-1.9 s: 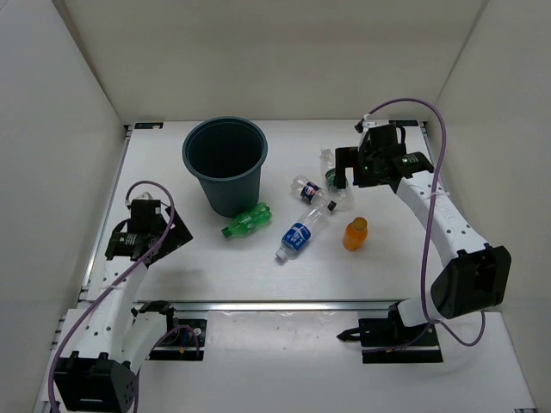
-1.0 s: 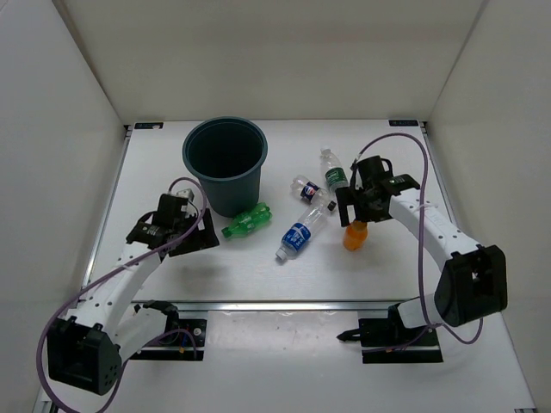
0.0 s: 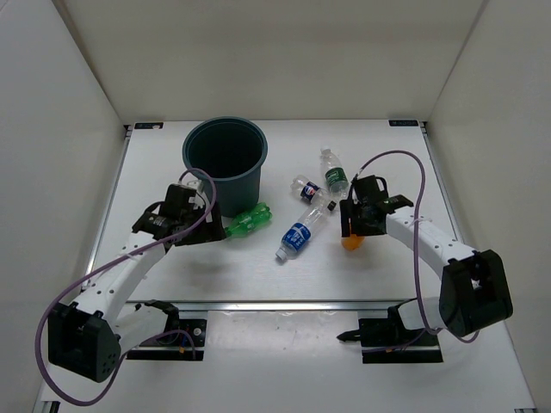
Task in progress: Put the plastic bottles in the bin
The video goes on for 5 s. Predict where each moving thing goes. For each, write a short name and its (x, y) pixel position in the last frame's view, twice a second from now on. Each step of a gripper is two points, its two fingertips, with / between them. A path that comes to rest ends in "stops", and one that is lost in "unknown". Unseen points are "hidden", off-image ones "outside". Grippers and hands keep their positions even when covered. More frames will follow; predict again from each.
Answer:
orange juice bottle: (355, 234) (331, 170) (244, 150) (230, 174) (236, 176) (237, 176) (237, 176) (237, 176) (237, 176) hidden (236, 176)
green soda bottle: (248, 220) (248, 220) (248, 220) (248, 220) (248, 220) (248, 220) (248, 220) (255, 223) (257, 222) (266, 156) (223, 121)
robot's left gripper: (197, 239)/(224, 235) (196, 237)/(223, 234) (190, 240)/(217, 237) (204, 237)/(230, 239) (217, 224)/(241, 231) (213, 226)/(236, 230) (228, 221)/(249, 226) (234, 232)/(256, 237) (242, 232)/(258, 237) (255, 180)/(273, 189) (211, 142)/(231, 141)
robot's right gripper: (346, 234)/(366, 233) (322, 174)/(343, 169) (229, 142)/(245, 130) (237, 142)/(262, 123) (322, 160)/(350, 153) (336, 159)/(363, 154) (331, 163)/(356, 158) (337, 163)/(362, 161) (342, 164)/(367, 163) (350, 185)/(376, 188) (351, 194)/(381, 197)

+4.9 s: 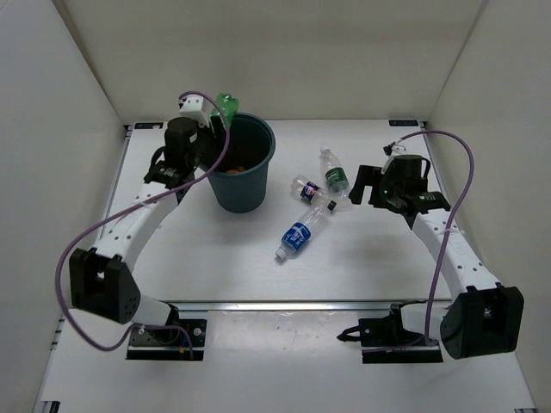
green soda bottle: (221, 116) (235, 152) (241, 168) (241, 168) (241, 168) (241, 168) hidden hidden hidden hidden hidden
clear bottle with green label: (337, 179) (337, 179) (335, 172) (326, 151) (272, 123) (223, 126) (235, 155) stops
clear bottle with blue label: (301, 231) (301, 231) (300, 231) (297, 231) (295, 231) (293, 231) (293, 231) (293, 231) (294, 229) (303, 200) (260, 157)
robot's left gripper: (210, 136)/(230, 136) (211, 129)/(241, 129) (165, 198)/(193, 187) (176, 230)/(202, 218) (185, 232)/(211, 224) (196, 232)/(222, 229) (217, 236)/(243, 235) (269, 228)/(296, 229) (284, 228)/(307, 227) (285, 221)/(307, 223) (224, 114)/(249, 110)
robot's right gripper: (350, 195)/(380, 198) (346, 179)/(375, 178) (328, 184)/(352, 179) (325, 167)/(341, 164) (246, 108)/(261, 97) (211, 137)/(227, 123) (250, 150)/(274, 134) (366, 186)/(398, 190) (382, 205)/(415, 211) (380, 204)/(412, 210) (341, 194)/(370, 192)

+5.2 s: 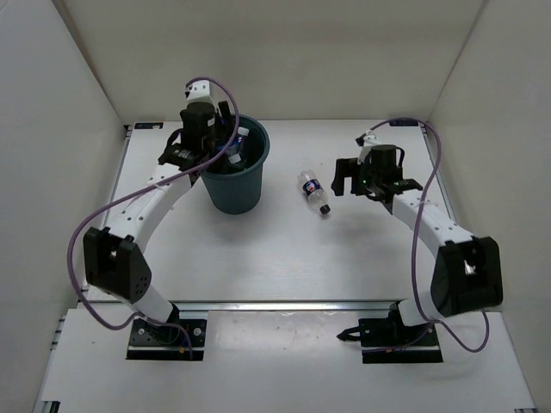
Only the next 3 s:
clear bottle with blue label: (230, 140) (213, 152) stops
small Pepsi bottle: (314, 191) (314, 191) (312, 176) (292, 144) (241, 159) (244, 159) (247, 159)
robot's left gripper: (209, 129)/(232, 124) (189, 128)/(220, 122) (163, 226)/(188, 211) (179, 239)/(203, 224) (180, 239)/(204, 225) (179, 236)/(204, 223) (171, 220)/(197, 207)
robot's right gripper: (332, 185)/(360, 182) (306, 186)/(330, 178) (304, 188)/(315, 184) (274, 110)/(289, 101) (211, 139)/(229, 122) (255, 140)/(280, 127) (383, 191)/(413, 204)

